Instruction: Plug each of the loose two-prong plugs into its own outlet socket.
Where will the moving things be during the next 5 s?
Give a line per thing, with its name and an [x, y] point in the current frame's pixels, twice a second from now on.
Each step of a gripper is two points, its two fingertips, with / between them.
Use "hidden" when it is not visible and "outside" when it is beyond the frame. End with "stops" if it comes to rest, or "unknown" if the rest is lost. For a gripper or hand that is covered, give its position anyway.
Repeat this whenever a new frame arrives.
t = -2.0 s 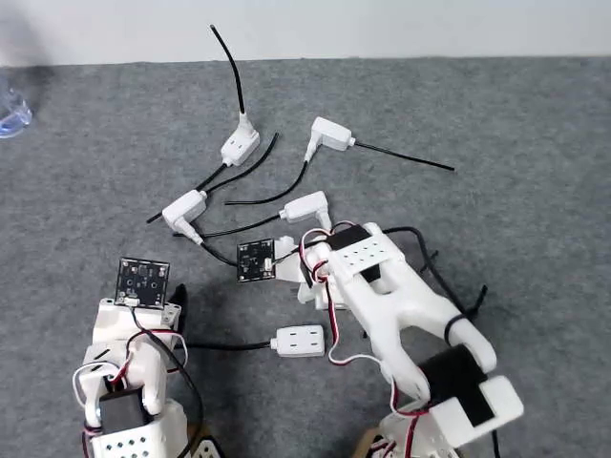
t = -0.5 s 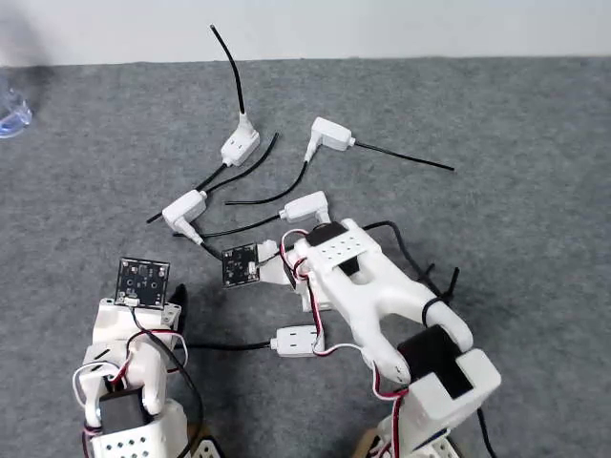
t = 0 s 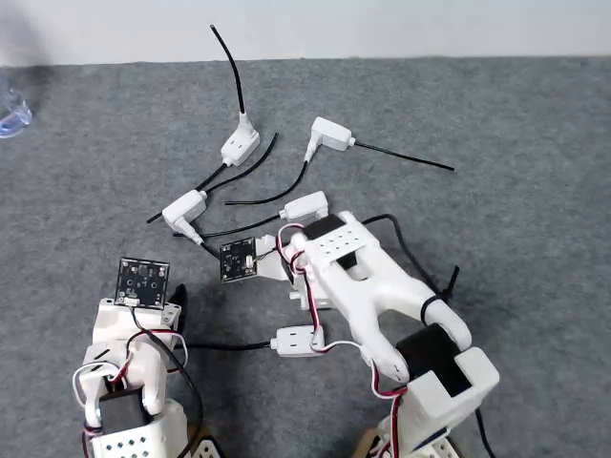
left gripper: [153, 281]/[182, 284] [153, 281]/[182, 284] [153, 281]/[182, 284] [153, 281]/[183, 284] [157, 276]/[189, 280] [182, 262]/[224, 271] [200, 252]/[254, 274] [203, 247]/[259, 279] [202, 244]/[255, 279] [194, 246]/[241, 276] [139, 262]/[179, 270]
right gripper: [313, 300]/[313, 275] [310, 291]/[309, 268] [311, 297]/[310, 274] [313, 311]/[310, 289] [305, 304]/[306, 282] [292, 291]/[299, 270] [281, 288]/[292, 269] [277, 298]/[290, 279] [280, 305]/[293, 286] [282, 311]/[294, 291] [292, 321]/[298, 300]

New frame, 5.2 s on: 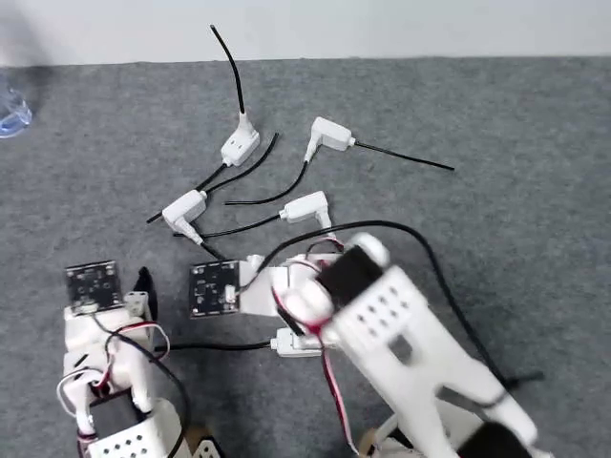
white outlet socket with black cord: [298, 342] [298, 342] [298, 342] [300, 342] [301, 343] [300, 341] [297, 338] [295, 335] [295, 334] [293, 329] [291, 323]
left gripper: [107, 272]/[144, 267] [122, 276]/[158, 276] [122, 276]/[158, 276] [122, 276]/[158, 276] [122, 276]/[158, 276] [151, 284]/[181, 294] [199, 297]/[217, 323] [246, 310]/[254, 353] [278, 313]/[283, 356] [288, 310]/[291, 346] [271, 281]/[276, 308]
right gripper: [297, 325]/[301, 303] [314, 328]/[309, 306] [314, 331]/[309, 309] [316, 340]/[311, 319] [317, 345]/[314, 319] [341, 323]/[358, 300] [378, 287]/[430, 272] [416, 250]/[501, 243] [427, 240]/[516, 239] stops

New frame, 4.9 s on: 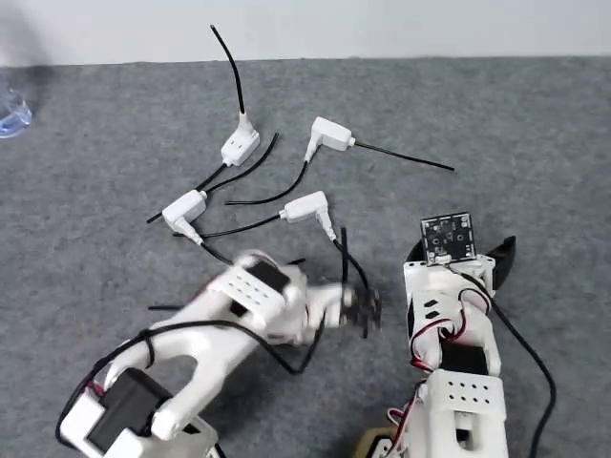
white two-prong plug with black cord: hidden hidden [267, 156] [266, 159] [264, 160] [263, 162] stops
white outlet socket with black cord: [291, 323] hidden [261, 168] [270, 171] [276, 174] stops
left gripper: [286, 305]/[287, 334] [211, 183]/[229, 207] [147, 136]/[194, 162] [50, 219]/[97, 244] [20, 271]/[66, 295] [49, 277]/[98, 301] [46, 291]/[92, 313] [59, 259]/[115, 279] [46, 196]/[121, 204] [62, 234]/[138, 229] [76, 258]/[105, 256]
right gripper: [425, 239]/[515, 236] [417, 241]/[508, 233] [410, 245]/[503, 231] [401, 249]/[493, 229] [392, 255]/[483, 230] [385, 261]/[475, 228] [380, 265]/[471, 227] [403, 255]/[496, 233] [432, 242]/[520, 244] [453, 205]/[496, 205] [446, 267]/[468, 265]

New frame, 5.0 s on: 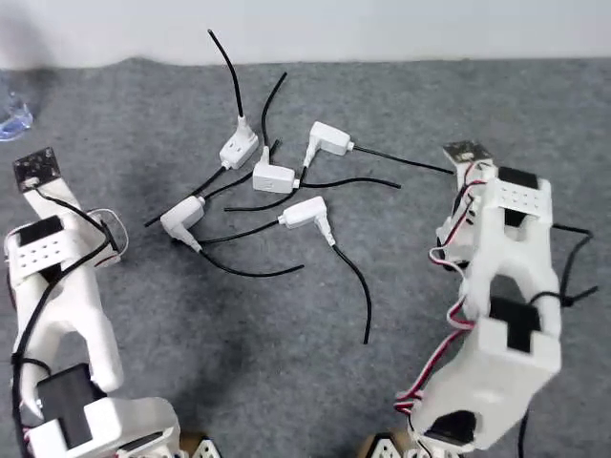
left gripper: [76, 258]/[105, 256] [90, 275]/[111, 274] [89, 282]/[107, 282] [77, 283]/[95, 283] [78, 277]/[97, 277] [96, 260]/[118, 260] [117, 279]/[140, 279] [138, 292]/[154, 294] [143, 295]/[157, 297] [155, 297]/[167, 299] [163, 302]/[174, 306]
right gripper: [446, 267]/[468, 265] [453, 269]/[469, 269] [473, 269]/[485, 269] [499, 267]/[511, 268] [501, 256]/[514, 257] [466, 233]/[480, 230] [429, 274]/[442, 269] [417, 302]/[428, 298] [409, 313]/[420, 310] [402, 317]/[412, 314] [396, 316]/[407, 313]

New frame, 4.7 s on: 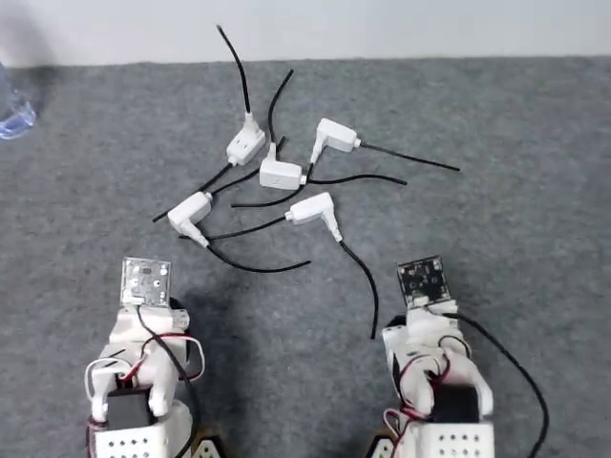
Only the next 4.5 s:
left gripper: [161, 298]/[173, 300] [164, 305]/[175, 309] [165, 307]/[176, 311] stops
right gripper: [399, 316]/[410, 313] [395, 316]/[406, 313] [395, 318]/[406, 316] [397, 318]/[408, 318] [396, 325]/[407, 325] stops

